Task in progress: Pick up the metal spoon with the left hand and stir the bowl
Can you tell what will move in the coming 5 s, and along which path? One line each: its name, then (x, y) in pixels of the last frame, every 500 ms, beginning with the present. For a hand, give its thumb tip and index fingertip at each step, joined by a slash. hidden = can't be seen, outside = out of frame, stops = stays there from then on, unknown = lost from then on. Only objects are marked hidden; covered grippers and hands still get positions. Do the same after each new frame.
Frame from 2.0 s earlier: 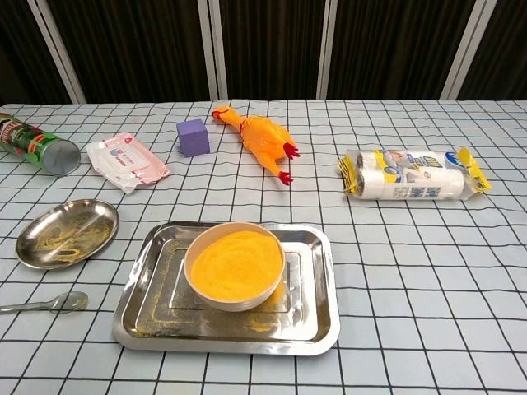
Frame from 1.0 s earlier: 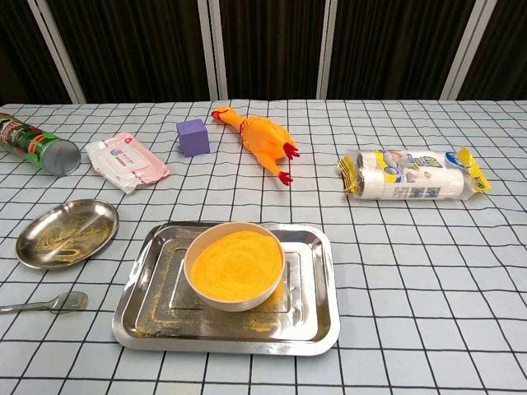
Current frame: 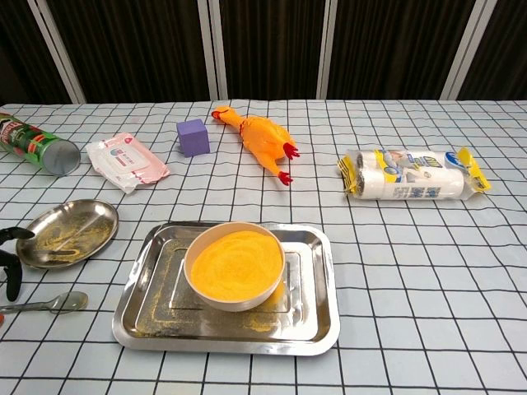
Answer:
metal spoon: (45, 304) (45, 305) (43, 305) (43, 305) (43, 305) (42, 306) (44, 296) (71, 245) (154, 230) (202, 238) (210, 248)
left robot hand: (2, 318)/(12, 300) (1, 319)/(10, 304) (1, 315)/(9, 304) (1, 315)/(9, 305) (1, 315)/(9, 305) (2, 314)/(10, 305) (5, 298)/(14, 291) (33, 246)/(41, 240) (118, 224)/(125, 218) (167, 227)/(173, 218) (174, 244)/(194, 208)

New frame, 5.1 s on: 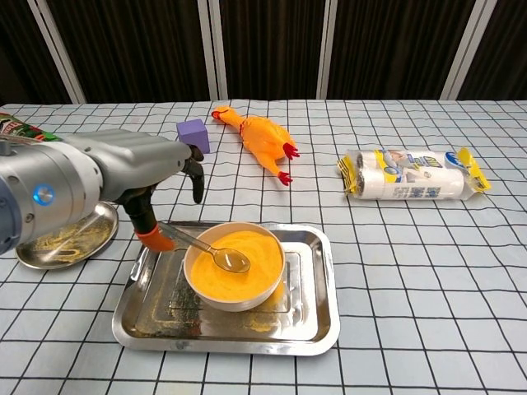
left robot hand: (174, 247)/(198, 202) (150, 219)/(179, 166) (161, 235)/(175, 201) (173, 244)/(184, 217) (181, 247)/(189, 227) (183, 246)/(188, 229) (185, 245)/(189, 229) (186, 242)/(188, 226) (186, 241)/(186, 228) (185, 239)/(185, 229) (183, 233)/(182, 227)

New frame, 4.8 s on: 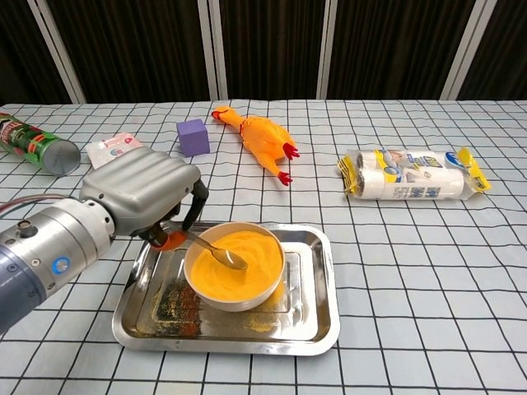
metal spoon: (207, 246) (201, 238) (190, 243) (182, 245) (193, 237) (190, 240) (194, 254) (203, 258) (209, 246) (208, 240) (200, 250)
left robot hand: (185, 235)/(184, 230) (178, 227)/(176, 222) (165, 234)/(163, 227) (153, 236)/(151, 230) (161, 228)/(160, 221) (162, 229)/(161, 223) (166, 247)/(169, 240) (174, 252)/(180, 244) (180, 240)/(187, 232) (178, 236)/(183, 227) (169, 248)/(175, 238)

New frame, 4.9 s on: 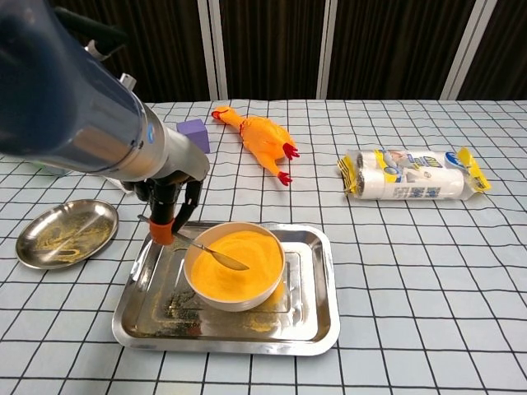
metal spoon: (198, 245) (206, 265) (211, 253) (207, 238) (206, 231) (206, 239) (198, 229) (203, 232) (202, 246) (200, 244) (191, 248)
left robot hand: (166, 242)/(172, 233) (175, 263)/(182, 253) (180, 249)/(187, 239) (177, 236)/(182, 226) (176, 231)/(181, 222) (175, 239)/(181, 230) (168, 230)/(172, 221) (172, 233)/(178, 224) (172, 246)/(178, 237) (169, 246)/(175, 237) (160, 250)/(166, 240)

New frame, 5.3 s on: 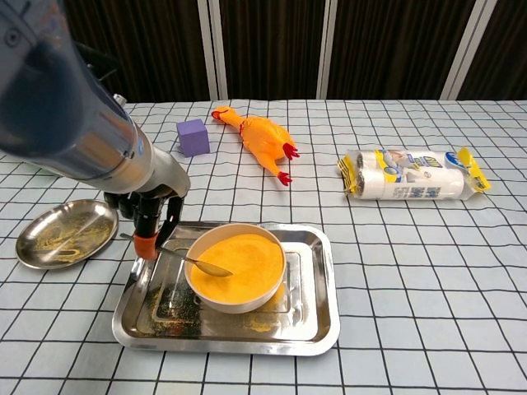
metal spoon: (181, 257) (195, 256) (199, 238) (193, 239) (166, 229) (174, 244) (195, 255) (211, 249) (218, 241) (217, 236) (207, 236)
left robot hand: (151, 258)/(156, 248) (164, 259)/(172, 249) (168, 243)/(175, 233) (159, 243)/(167, 231) (133, 226)/(143, 216) (141, 239)/(153, 229) (164, 248)/(175, 238) (182, 234)/(194, 224) (187, 227)/(199, 217) (184, 229)/(195, 219) (174, 236)/(183, 224)

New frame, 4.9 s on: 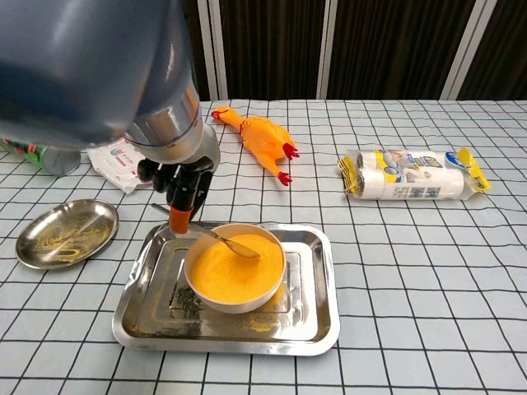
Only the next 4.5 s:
metal spoon: (211, 233) (189, 248) (184, 236) (186, 219) (168, 189) (93, 189) (50, 197) (52, 219) (55, 231) (56, 234)
left robot hand: (179, 232)/(188, 221) (155, 253)/(164, 240) (153, 244)/(160, 231) (156, 227)/(162, 214) (142, 194)/(145, 184) (71, 192)/(66, 185) (27, 201)/(20, 195) (24, 224)/(22, 214) (19, 239)/(31, 208) (6, 225)/(9, 195)

